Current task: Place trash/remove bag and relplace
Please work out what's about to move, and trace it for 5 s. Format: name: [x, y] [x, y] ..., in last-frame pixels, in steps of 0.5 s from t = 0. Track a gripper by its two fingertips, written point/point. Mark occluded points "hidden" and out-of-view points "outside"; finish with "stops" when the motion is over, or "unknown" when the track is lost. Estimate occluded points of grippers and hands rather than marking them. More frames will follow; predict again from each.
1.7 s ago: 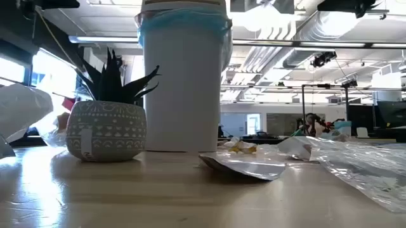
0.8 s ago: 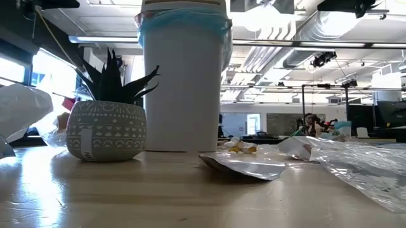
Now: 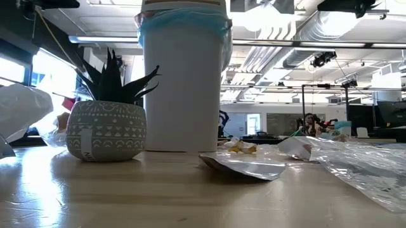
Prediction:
robot's right gripper: [316, 8]/[316, 8] [316, 8]/[316, 8] [316, 8]/[316, 8] [316, 8]/[316, 8] [316, 8]/[316, 8] [316, 8]/[316, 8] [316, 8]/[316, 8] [316, 8]/[316, 8] [316, 9]/[316, 9] [316, 8]/[316, 8] outside

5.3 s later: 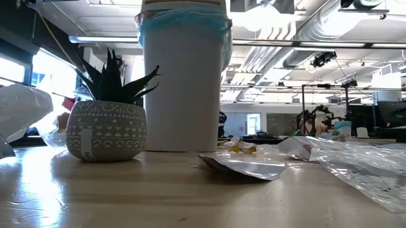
robot's left gripper: outside outside outside outside outside outside outside outside [94, 1]/[94, 1] [94, 3]/[94, 3] [93, 5]/[93, 5]
robot's right gripper: outside outside [295, 4]/[295, 4] outside outside outside [197, 5]/[197, 5] [197, 10]/[197, 10] outside [185, 10]/[185, 10] outside

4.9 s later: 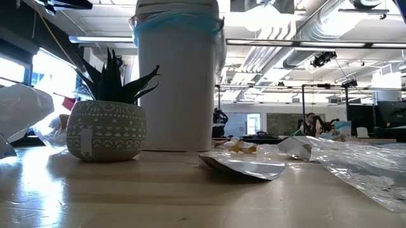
robot's left gripper: [93, 5]/[93, 5] [93, 5]/[93, 5] [91, 14]/[91, 14] [89, 17]/[89, 17] stops
robot's right gripper: outside outside [275, 49]/[275, 49] [237, 117]/[244, 122] [232, 149]/[239, 150] [233, 151]/[233, 151] [227, 24]/[227, 24] outside [184, 5]/[185, 6] outside/[204, 0] [252, 47]/[257, 50]

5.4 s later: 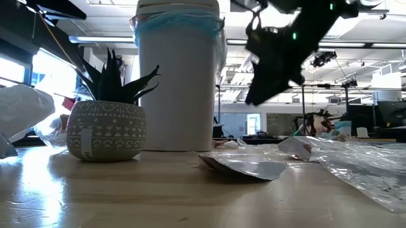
white swing-top bin lid: [178, 4] [178, 4] [178, 4] [178, 4] [178, 4] [178, 4] [178, 4] [178, 4] [178, 4] [178, 4] [231, 26]
blue trash bag: [179, 29] [179, 29] [179, 29] [179, 29] [179, 29] [179, 29] [179, 29] [179, 29] [179, 29] [179, 29] [201, 46]
robot's right gripper: [246, 105]/[253, 107] [242, 146]/[249, 145] [247, 148]/[247, 148] [243, 66]/[243, 66] outside outside [185, 7]/[185, 7] outside/[198, 2] outside outside/[197, 4] [222, 13]/[227, 20]

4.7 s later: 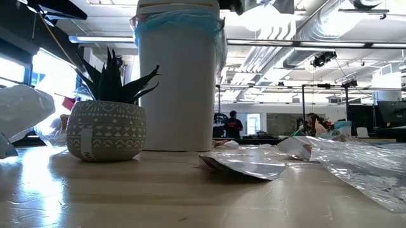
white trash bin: [176, 83] [187, 87] [202, 109] [204, 109] [204, 109] [204, 109] [204, 108] [206, 108] [209, 97] [209, 90] [209, 84]
white swing-top bin lid: [178, 4] [266, 41] [311, 92] [312, 93] [312, 93] [312, 93] [310, 93] [309, 92] [311, 93] [313, 92] [314, 91]
blue trash bag: [179, 29] [216, 57] [225, 104] [227, 104] [227, 104] [227, 104] [227, 104] [230, 103] [228, 87] [222, 65] [215, 41]
robot's left gripper: [88, 16]/[88, 16] [88, 16]/[88, 16] [89, 17]/[89, 17] [102, 20]/[102, 20] [144, 41]/[144, 41] [165, 77]/[165, 77] [163, 90]/[163, 90] [167, 114]/[167, 114] [167, 114]/[167, 114] [170, 111]/[170, 111] [175, 100]/[175, 100]
robot's right gripper: [198, 4]/[202, 12] [228, 10]/[234, 16] [228, 4]/[233, 11] [250, 4]/[254, 11] [249, 10]/[256, 16] [255, 37]/[256, 36] [252, 76]/[251, 74] [240, 74]/[241, 71] [235, 63]/[235, 62] [224, 18]/[225, 18] [225, 32]/[225, 32]

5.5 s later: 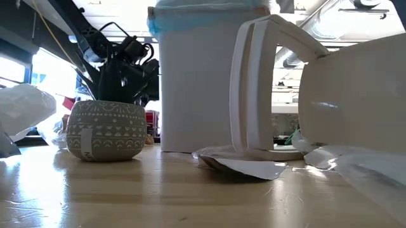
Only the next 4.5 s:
blue trash bag: [208, 17] [208, 17] [208, 17] [207, 17] [202, 18] [202, 21] [201, 23] stops
robot's left gripper: [174, 99]/[174, 99] [173, 99]/[173, 99] [158, 79]/[158, 79] [170, 53]/[170, 53] [183, 61]/[183, 61] [178, 65]/[178, 65] [156, 59]/[156, 59] [148, 51]/[148, 51] [146, 45]/[146, 45] [149, 36]/[149, 36]
robot's right gripper: [221, 41]/[222, 42] [225, 14]/[228, 19] outside outside/[273, 0] [250, 16]/[253, 23] [225, 6]/[228, 15] [206, 8]/[209, 15] [185, 8]/[188, 16] outside outside

